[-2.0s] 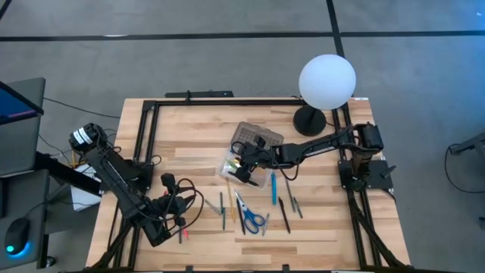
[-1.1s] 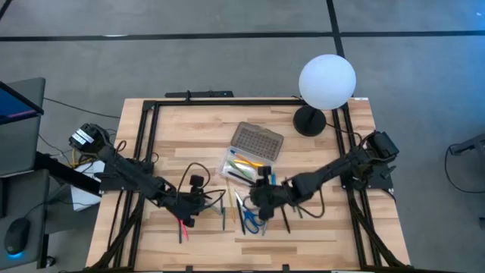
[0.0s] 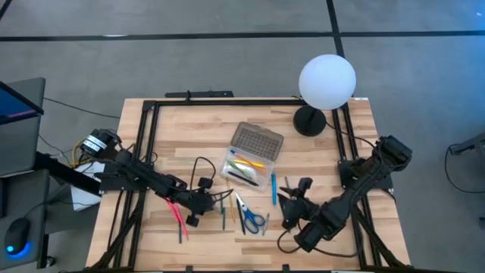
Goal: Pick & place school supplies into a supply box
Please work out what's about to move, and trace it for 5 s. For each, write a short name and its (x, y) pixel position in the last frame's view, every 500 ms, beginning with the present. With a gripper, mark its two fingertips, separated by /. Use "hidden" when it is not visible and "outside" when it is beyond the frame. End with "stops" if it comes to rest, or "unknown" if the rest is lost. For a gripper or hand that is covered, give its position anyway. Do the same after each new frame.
light green crayon: (213, 207) (216, 207) (216, 207) (216, 207) (215, 205) (215, 202) (215, 198) (215, 193) (227, 183) (241, 168) (242, 167)
robot's left gripper: (215, 204)/(213, 208) (214, 205)/(213, 207) (213, 206)/(213, 207) (207, 207)/(207, 209) (206, 207)/(206, 209) (201, 205)/(201, 206) (195, 196)/(195, 197) (200, 188)/(199, 189) (221, 173)/(221, 174) (239, 163)/(239, 163) (239, 158)/(239, 163)

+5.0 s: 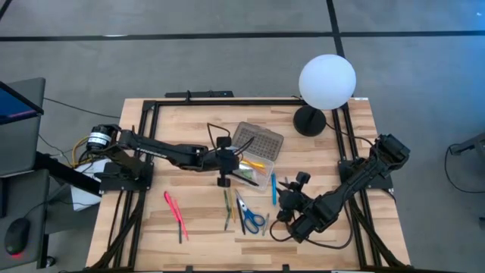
robot's left gripper: (239, 158)/(239, 163) (223, 165)/(223, 170) (217, 172)/(217, 177) (217, 172)/(217, 178) (218, 172)/(218, 178) (222, 173)/(222, 179) (222, 173)/(223, 179) (222, 175)/(222, 180) (222, 176)/(222, 182) (222, 177)/(222, 182) (222, 181)/(222, 186)
robot's right gripper: (277, 187)/(279, 183) (287, 192)/(290, 189) (292, 204)/(296, 200) (297, 203)/(301, 200) (301, 204)/(304, 200) (297, 211)/(299, 207) (302, 209)/(303, 204) (305, 211)/(307, 207) (311, 213)/(313, 211) (317, 218)/(317, 218) (315, 216)/(315, 216)

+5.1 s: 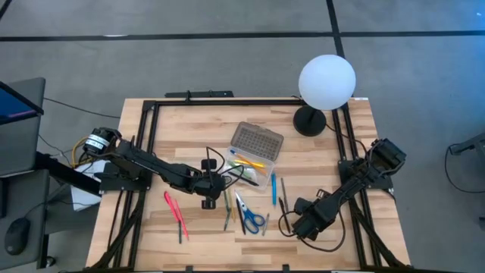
robot's left gripper: (222, 181)/(222, 186) (222, 181)/(222, 186) (222, 181)/(222, 186) (222, 181)/(222, 186) (222, 181)/(222, 186) (222, 181)/(222, 186) (222, 180)/(222, 186) (218, 179)/(218, 184) (211, 176)/(211, 181) (210, 182)/(210, 188) (188, 191)/(189, 196)
robot's right gripper: (314, 216)/(314, 215) (313, 214)/(313, 214) (313, 214)/(314, 213) (313, 214)/(314, 213) (313, 214)/(313, 214) (307, 212)/(307, 212) (279, 189)/(279, 189) (265, 165)/(265, 165) (257, 165)/(258, 163) (256, 167)/(258, 159) (267, 170)/(268, 165)

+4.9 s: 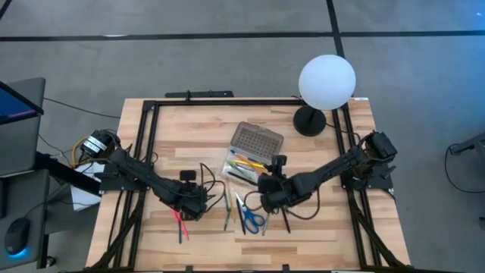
pink pen: (172, 206) (172, 206) (172, 206) (172, 206) (172, 206) (172, 206) hidden hidden hidden (187, 212) (194, 212)
pink pencil: (181, 220) (181, 220) (181, 220) (181, 220) (181, 220) (181, 220) (181, 220) (181, 220) (185, 219) (188, 218) (194, 218)
robot's left gripper: (195, 191)/(195, 196) (172, 194)/(173, 200) (171, 203)/(172, 209) (173, 205)/(173, 211) (175, 206)/(173, 212) (175, 206)/(173, 211) (172, 204)/(169, 210) (167, 202)/(166, 207) (171, 207)/(170, 208) (177, 204)/(177, 205) (185, 204)/(184, 205)
robot's right gripper: (264, 172)/(265, 165) (274, 170)/(276, 165) (274, 175)/(277, 169) stops

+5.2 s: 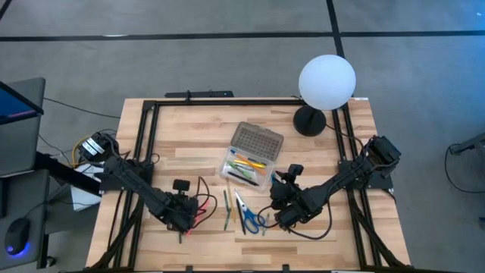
pink pen: (197, 212) (212, 196) (236, 173) (242, 162) stops
robot's left gripper: (186, 203)/(186, 204) (206, 178)/(206, 179) (238, 167)/(237, 168) (241, 163)/(241, 164) (244, 159)/(243, 161) (244, 157)/(243, 160) (238, 150)/(237, 154) (203, 158)/(204, 163) (200, 170)/(200, 175) stops
robot's right gripper: (273, 177)/(276, 172) (274, 177)/(276, 171) (274, 177)/(276, 172) (274, 177)/(276, 172) (278, 176)/(281, 171) (279, 175)/(281, 170) (279, 175)/(281, 170) (281, 186)/(284, 181) (283, 192)/(288, 188) stops

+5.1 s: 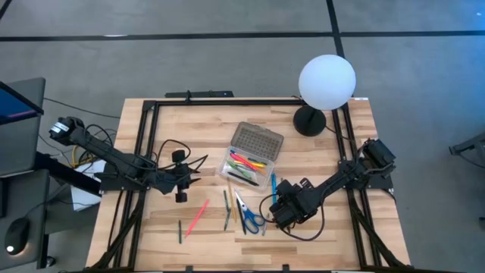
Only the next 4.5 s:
robot's right gripper: (282, 196)/(288, 191) (284, 198)/(289, 194) (290, 202)/(293, 199) (299, 206)/(299, 205) (313, 215)/(313, 214) (312, 213)/(312, 213) (314, 209)/(314, 209) (291, 194)/(291, 194) (269, 172)/(269, 172) (258, 163)/(258, 163)

